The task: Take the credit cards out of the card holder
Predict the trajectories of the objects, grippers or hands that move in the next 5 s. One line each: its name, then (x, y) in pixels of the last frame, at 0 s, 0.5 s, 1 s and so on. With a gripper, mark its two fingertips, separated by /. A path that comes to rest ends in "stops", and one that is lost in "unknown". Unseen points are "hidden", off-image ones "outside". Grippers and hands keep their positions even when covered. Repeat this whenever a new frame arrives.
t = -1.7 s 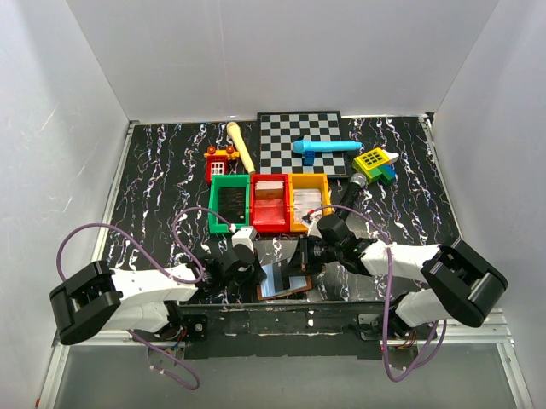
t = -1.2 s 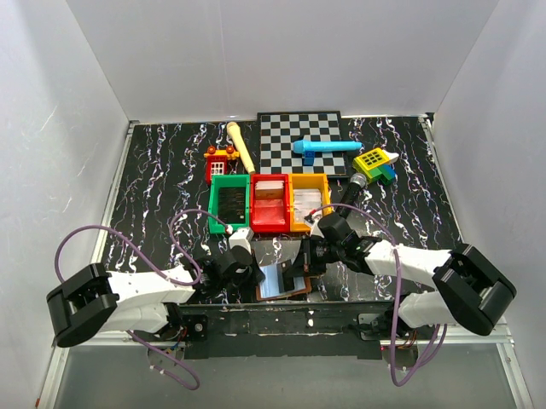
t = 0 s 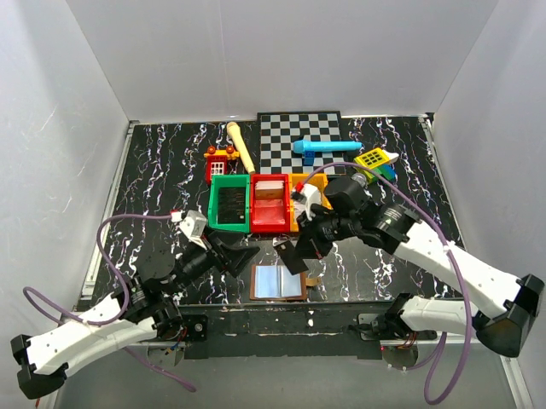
black credit card: (291, 257) (288, 274) (287, 282) (278, 271) (267, 256) (264, 252) (264, 251) (267, 253) (276, 265) (281, 273) (281, 273)
robot's left gripper: (245, 233)/(260, 246) (270, 260)/(276, 279) (279, 277)/(279, 279) (265, 261)/(265, 263) (254, 249)/(254, 251) (254, 250)/(253, 251) (253, 247)/(253, 248) (256, 244)/(256, 252) (240, 215)/(247, 239) (284, 250)/(283, 265) (284, 257)/(283, 266)
robot's right gripper: (292, 257)/(292, 257) (287, 277)/(287, 277) (286, 281)/(286, 281) (293, 269)/(303, 249) (283, 254)/(290, 241) (277, 252)/(278, 245) (276, 253)/(276, 248) (275, 253)/(275, 253) (288, 268)/(288, 268) (293, 274)/(293, 274) (293, 274)/(293, 274)

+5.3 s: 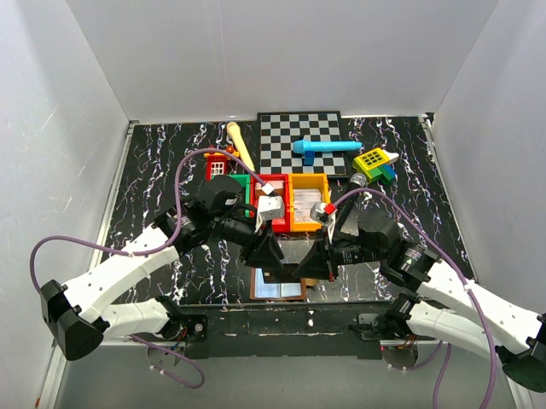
black credit card: (281, 273) (281, 273) (281, 273) (279, 270) (264, 250) (249, 229) hidden (235, 203) (233, 206) (232, 210) (232, 211)
robot's left gripper: (283, 259)/(283, 268) (282, 262)/(282, 268) (283, 260)/(283, 265) (282, 263)/(282, 265) (267, 245)/(268, 247) (249, 224)/(250, 226) (228, 182)/(229, 184) (235, 199)/(235, 201) (230, 204)/(230, 205) (230, 207)/(230, 209) (233, 208)/(233, 210)
robot's right gripper: (292, 273)/(292, 273) (292, 273)/(292, 273) (292, 273)/(292, 273) (292, 275)/(293, 270) (305, 267)/(310, 254) (307, 265)/(313, 254) (311, 270)/(316, 259) (312, 277)/(316, 266) (308, 280)/(312, 269) stops

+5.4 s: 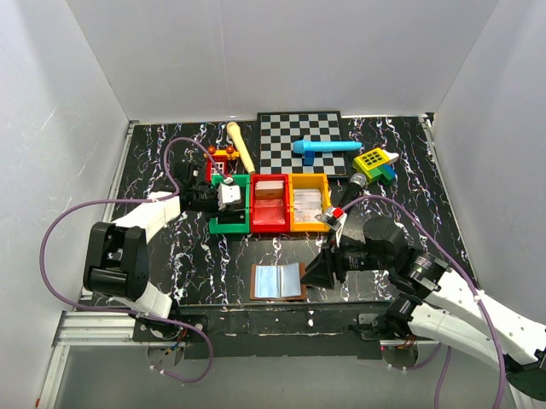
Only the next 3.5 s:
robot's left gripper: (234, 211)/(234, 212) (234, 216)/(234, 218) (233, 213)/(233, 215) (231, 210)/(231, 213) (230, 209)/(230, 212) (231, 206)/(232, 211) (231, 199)/(232, 204) (181, 173)/(214, 176)
robot's right gripper: (300, 280)/(304, 270) (301, 280)/(305, 270) (302, 281)/(306, 271) (301, 281)/(305, 272) (301, 281)/(305, 272) (299, 281)/(304, 272) (299, 281)/(303, 272) (304, 260)/(312, 251)

